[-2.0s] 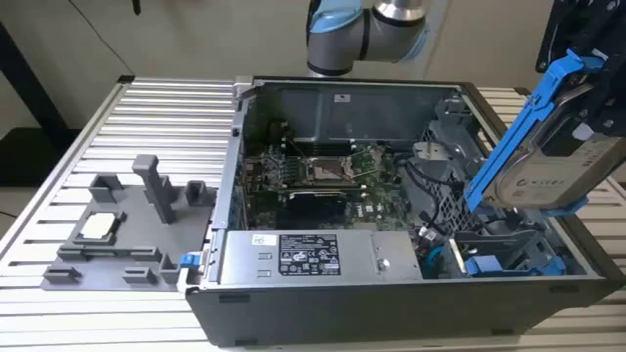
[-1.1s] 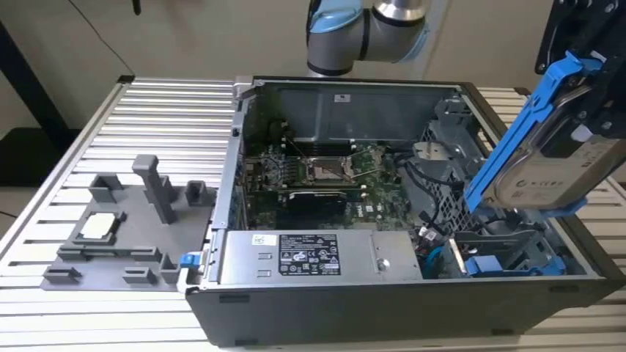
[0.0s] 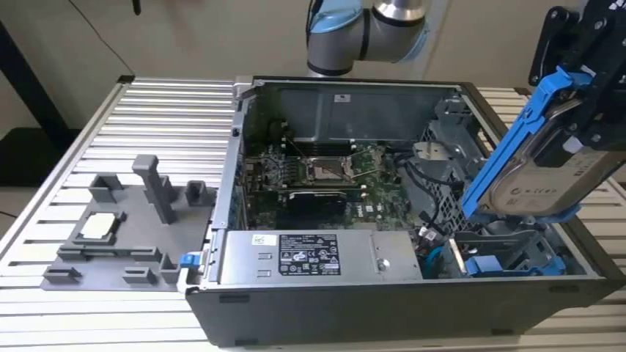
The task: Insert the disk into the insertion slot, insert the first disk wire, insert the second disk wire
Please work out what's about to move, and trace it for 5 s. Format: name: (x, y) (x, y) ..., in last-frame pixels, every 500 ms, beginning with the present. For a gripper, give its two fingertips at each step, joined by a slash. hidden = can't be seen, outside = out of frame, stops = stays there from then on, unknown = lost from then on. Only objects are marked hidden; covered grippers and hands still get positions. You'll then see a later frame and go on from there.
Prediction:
hard disk in blue caddy: (561, 151) (558, 156) (555, 161) (551, 167) (548, 174) (546, 179) (544, 184) (542, 185) (542, 187) stops
gripper: (532, 145)/(547, 163) (528, 151)/(543, 169) (525, 156)/(539, 174) (523, 160)/(537, 179) (520, 167)/(535, 185) (518, 172)/(532, 191) (517, 177)/(531, 195) (516, 179)/(530, 197) (515, 179)/(529, 197) (517, 181)/(531, 199) (519, 184)/(532, 202)

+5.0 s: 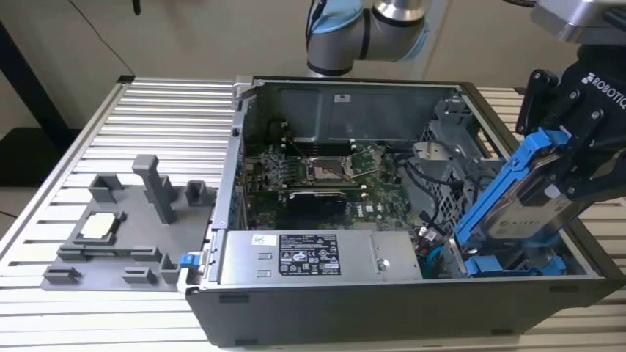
hard disk in blue caddy: (543, 192) (543, 195) (542, 198) (539, 203) (536, 208) (533, 213) (529, 218) (526, 222) (523, 226) stops
gripper: (519, 184)/(532, 202) (519, 188)/(532, 206) (520, 191)/(533, 209) (518, 195)/(530, 213) (514, 199)/(526, 217) (510, 205)/(521, 223) (506, 210)/(517, 228) (501, 216)/(512, 233) (498, 220)/(508, 238) stops

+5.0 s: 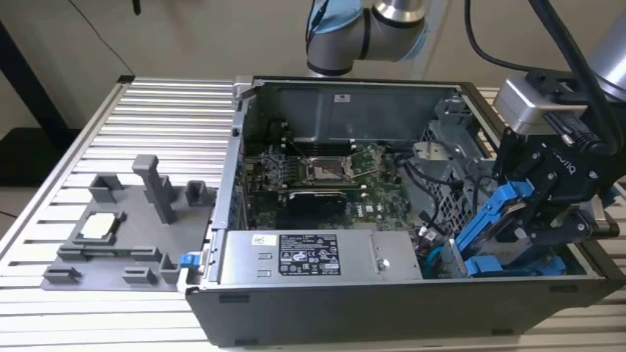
hard disk in blue caddy: (521, 229) (502, 252) (491, 266) stops
gripper: (497, 221)/(507, 239) (495, 218)/(509, 242) (494, 215)/(511, 244) (498, 211)/(516, 240) (504, 205)/(523, 234) (509, 204)/(528, 232) (517, 199)/(536, 227) (520, 190)/(538, 218) (521, 185)/(539, 213) (528, 184)/(547, 212) (533, 184)/(553, 211)

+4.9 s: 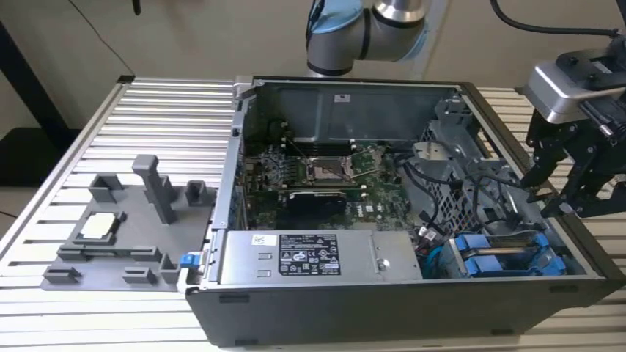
gripper: (532, 184)/(552, 212) (536, 183)/(556, 211) (536, 183)/(557, 211) (535, 184)/(556, 212) (535, 188)/(551, 210) (540, 196)/(546, 203) (539, 199)/(544, 206) (534, 204)/(539, 211) (532, 206)/(537, 213) (529, 209)/(534, 216) (526, 213)/(530, 220)

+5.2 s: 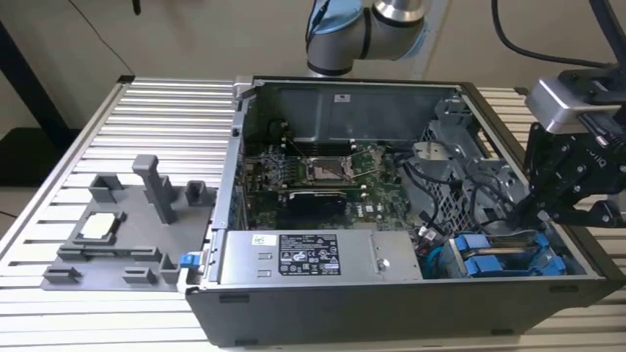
gripper: (525, 214)/(530, 221) (524, 218)/(529, 224) (524, 221)/(528, 228) (522, 223)/(526, 230) stops

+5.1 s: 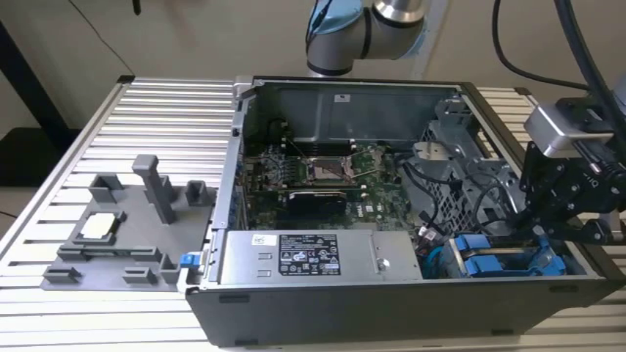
gripper: (522, 227)/(526, 234) (521, 228)/(525, 235) (520, 230)/(524, 236) (519, 231)/(523, 238) (518, 231)/(523, 238) (520, 225)/(527, 237) (530, 214)/(537, 227) (540, 202)/(548, 215) (540, 202)/(549, 215) (537, 197)/(545, 210) (529, 187)/(536, 198)

